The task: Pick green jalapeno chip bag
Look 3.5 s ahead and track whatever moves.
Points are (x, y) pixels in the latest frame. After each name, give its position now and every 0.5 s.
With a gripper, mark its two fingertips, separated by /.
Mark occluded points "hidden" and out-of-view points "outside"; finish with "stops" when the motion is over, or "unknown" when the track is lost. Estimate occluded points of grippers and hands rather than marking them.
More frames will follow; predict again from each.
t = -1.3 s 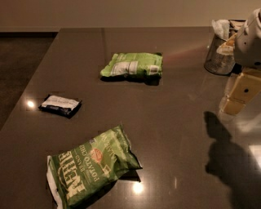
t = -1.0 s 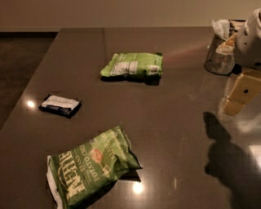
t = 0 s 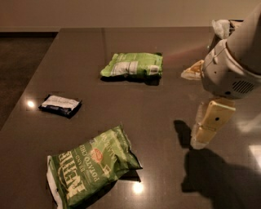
green Kettle jalapeno chip bag: (91, 165) (91, 165) (91, 165) (91, 165) (91, 165) (88, 163) (96, 145) (104, 128)
robot gripper: (182, 75)/(196, 147) (157, 91)/(175, 170) (135, 106)/(154, 187) (116, 118)/(135, 199) (108, 135)/(119, 194) (112, 147)/(118, 169) (122, 134)/(125, 144) (130, 117)/(133, 128)

